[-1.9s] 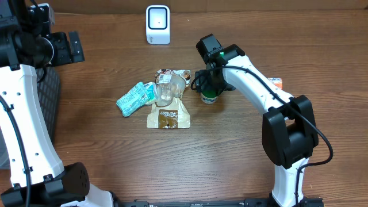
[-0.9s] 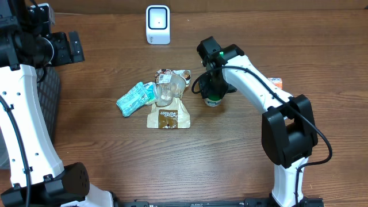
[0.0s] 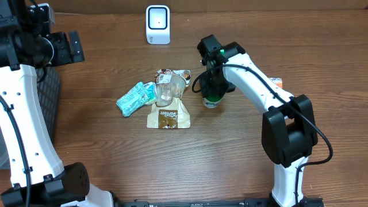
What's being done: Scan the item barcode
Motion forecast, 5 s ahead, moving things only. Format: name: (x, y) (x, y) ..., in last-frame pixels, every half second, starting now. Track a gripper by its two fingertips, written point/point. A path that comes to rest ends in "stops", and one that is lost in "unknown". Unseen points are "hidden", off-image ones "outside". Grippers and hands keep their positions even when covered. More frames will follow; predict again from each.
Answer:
white jar with green lid: (213, 96) (189, 79) (181, 56) (182, 60) (187, 37) hidden hidden (160, 5) (160, 5) (160, 5) hidden
robot's right gripper: (206, 95)/(220, 91) (184, 74)/(198, 72) (187, 53)/(190, 53) (184, 59)/(192, 57) (183, 36)/(198, 30) outside (160, 6)/outside (161, 17)/(165, 4) (161, 17)/(164, 4) (163, 14)/(170, 2) (198, 18)/(216, 10)

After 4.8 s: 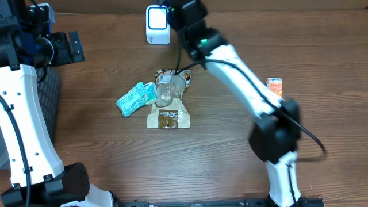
white jar with green lid: hidden hidden (248, 80) (252, 85) (255, 89) (257, 89) (258, 88) stops
robot's right gripper: (180, 10)/outside (233, 48)/(251, 47) (243, 79)/(258, 80) (247, 85)/(262, 86) (251, 85)/(266, 86) (249, 88)/(274, 90) (250, 74)/(279, 78) (232, 69)/(240, 70) (237, 79)/(246, 80) (239, 82)/(244, 83) (245, 86)/(249, 86)

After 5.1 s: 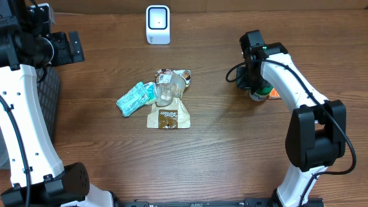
beige and brown pouch with clear window: (170, 99) (170, 99) (170, 99) (170, 99) (164, 98) (155, 95) (163, 87) (171, 79) (177, 62) (182, 33) (187, 3)
large teal packet: (133, 99) (133, 99) (133, 99) (133, 99) (126, 101) (117, 105) stops
small teal tissue pack: (150, 93) (150, 93) (150, 93) (150, 93) (144, 93) (136, 93) stops
robot's right gripper: (246, 86)/(250, 86) (224, 81)/(232, 82) (185, 90)/(199, 92) (176, 89)/(191, 93) (162, 92)/(175, 97) (163, 96)/(164, 96) (174, 98)/(174, 98) (178, 76)/(178, 76) (186, 73)/(186, 73) (199, 15)/(199, 15) outside

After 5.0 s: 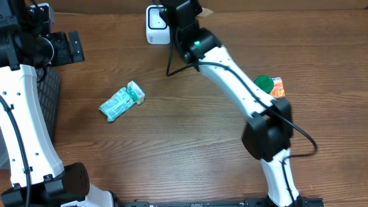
beige and brown pouch with clear window: (187, 3) (183, 7) (178, 8) (177, 10) (173, 5) (207, 50) (234, 84) (239, 92) (239, 93) (240, 93) (243, 93)
robot's right gripper: outside (180, 10)/(180, 10) (178, 13)/(178, 13) (177, 14)/(177, 14) (187, 19)/(187, 19) (223, 60)/(223, 60) (234, 80)/(234, 80) (241, 81)/(250, 81) (216, 68)/(223, 68) (214, 88)/(217, 88) (234, 90)/(237, 90)

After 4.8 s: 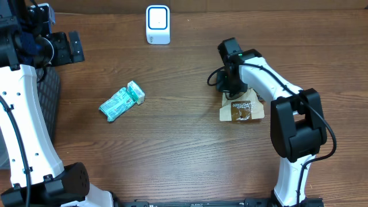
white jar with green lid: (266, 90) hidden hidden hidden hidden (276, 88) (276, 88) (276, 88) (276, 88) (276, 88) hidden
beige and brown pouch with clear window: (241, 94) (246, 93) (251, 92) (254, 92) stops
small teal tissue pack: (136, 93) (136, 93) (136, 93) (136, 93) (136, 93) (136, 93) (136, 93) (142, 90) (167, 81) (177, 97) (185, 95)
robot's right gripper: (225, 90)/(229, 90) (243, 89)/(245, 90) (235, 82)/(240, 83) (177, 70)/(185, 69) (135, 85)/(150, 75) (136, 96)/(147, 87) (136, 97)/(144, 90) (143, 96)/(144, 96) (179, 75)/(179, 75) (181, 92)/(189, 94) (201, 93)/(208, 93)

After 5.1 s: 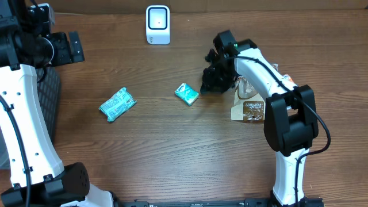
robot's right gripper: (202, 91)/(209, 91) (185, 97)/(185, 97) (200, 84)/(202, 84) (203, 89)/(206, 89) (201, 88)/(205, 88) (200, 90)/(204, 90) (199, 88)/(202, 88) (199, 84)/(202, 84) (194, 91)/(197, 91) (195, 96)/(199, 96) (192, 96)/(196, 96)

